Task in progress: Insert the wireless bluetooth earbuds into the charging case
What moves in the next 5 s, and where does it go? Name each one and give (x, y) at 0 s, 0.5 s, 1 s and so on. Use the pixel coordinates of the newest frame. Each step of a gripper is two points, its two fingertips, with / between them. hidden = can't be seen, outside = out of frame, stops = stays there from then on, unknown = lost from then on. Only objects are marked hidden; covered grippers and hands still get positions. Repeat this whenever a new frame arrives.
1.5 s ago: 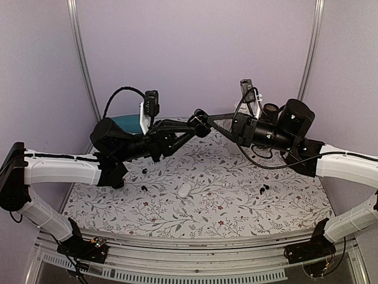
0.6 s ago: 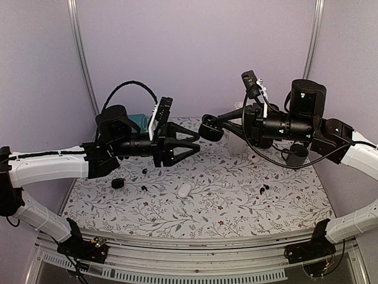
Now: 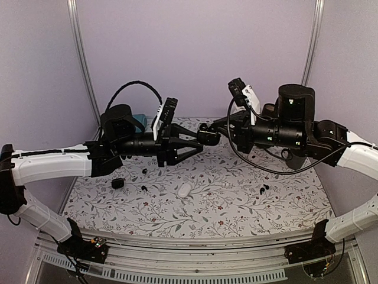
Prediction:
black charging case: (208, 134) (208, 131) (208, 128) (207, 128) (207, 127) (207, 127) (207, 130) (206, 132) (201, 128) (197, 124) (193, 120)
robot's left gripper: (202, 139)/(202, 148) (203, 137)/(203, 147) (204, 133)/(204, 140) (204, 131)/(204, 137) (203, 128)/(203, 135) (203, 129)/(203, 135) (204, 131)/(204, 135) (204, 137)/(204, 142) (202, 140)/(203, 144) (195, 132)/(196, 137) (190, 122)/(191, 126)
robot's right gripper: (213, 126)/(214, 125) (214, 122)/(215, 121) (214, 118)/(215, 117) (215, 114)/(216, 113) (213, 115)/(214, 114) (213, 117)/(214, 116) (212, 119)/(214, 117) (211, 129)/(225, 120) (226, 131)/(244, 127) (251, 166)/(265, 171) (264, 184)/(273, 192)

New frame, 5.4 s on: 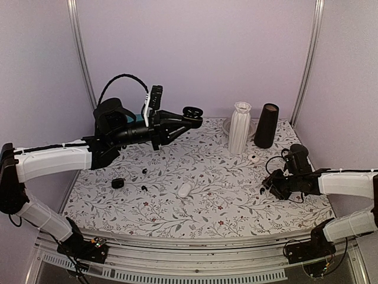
robot's right gripper: (263, 182)/(270, 190) (260, 182)/(266, 189) (259, 178)/(265, 184) (260, 183)/(268, 188) (254, 184)/(262, 188) (252, 186)/(260, 189) (252, 185)/(259, 187) (253, 189)/(259, 189) (251, 189)/(258, 189) stops

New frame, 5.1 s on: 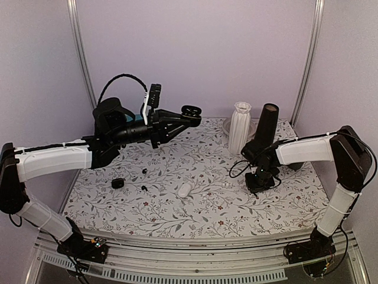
black charging case: (191, 116) (191, 116) (191, 115) (190, 114) (189, 117) (194, 121) (203, 126) (210, 126) (208, 121) stops
black stemmed earbud: (255, 193) (254, 194) (252, 194) (250, 193) (243, 164) (233, 136) (220, 115) (209, 110) hidden hidden hidden
robot's left gripper: (188, 119)/(189, 123) (188, 119)/(189, 123) (188, 119)/(189, 122) (187, 118)/(188, 121) (183, 118)/(185, 120) (189, 126)/(191, 128) (202, 130)/(203, 133) (208, 131)/(210, 134) (207, 124)/(209, 128) stops
robot's right gripper: (251, 191)/(257, 190) (250, 192)/(256, 192) (251, 192)/(254, 192) (250, 191)/(253, 191) (243, 165)/(246, 165) (235, 131)/(238, 132) (220, 106)/(223, 107) (206, 106)/(209, 106) (205, 109)/(208, 109) stops

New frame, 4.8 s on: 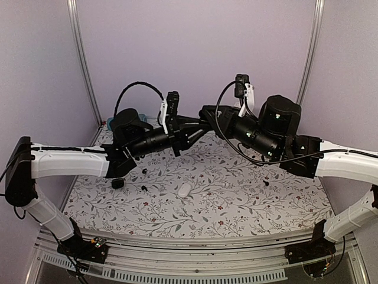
black charging case: (208, 120) (207, 120) (207, 120) (207, 120) (207, 120) (207, 120) (203, 113) (199, 114) (198, 115) (196, 115) (194, 116)
robot's left gripper: (206, 123)/(208, 127) (206, 123)/(208, 127) (206, 123)/(208, 126) (205, 122)/(208, 126) (205, 122)/(207, 125) (204, 123)/(207, 127) (201, 117)/(204, 121) (196, 118)/(198, 122) (195, 119)/(198, 122) (192, 117)/(195, 121) (191, 119)/(194, 123)
robot's right gripper: (203, 109)/(206, 110) (202, 110)/(205, 110) (202, 110)/(205, 111) (201, 110)/(205, 111) (200, 111)/(206, 112) (201, 114)/(211, 114) (223, 108)/(235, 111) (259, 143)/(269, 148) (266, 167)/(274, 171) (269, 178)/(272, 179) (270, 182)/(271, 183)

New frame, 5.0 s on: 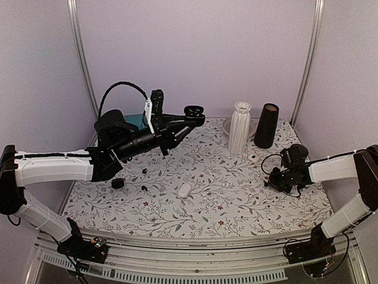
black stemmed earbud: (266, 183) (260, 182) (255, 182) (255, 182) (254, 181) (254, 181) (249, 185) (247, 185) (245, 187) (246, 188) (249, 189)
robot's right gripper: (270, 183)/(271, 183) (259, 182)/(260, 182) (256, 174)/(260, 176) (255, 177)/(260, 179) (254, 179)/(259, 182) (253, 176)/(258, 178) (247, 180)/(251, 181) (245, 181)/(253, 182) (243, 183)/(248, 184) (244, 185)/(254, 186) (246, 186)/(255, 186)

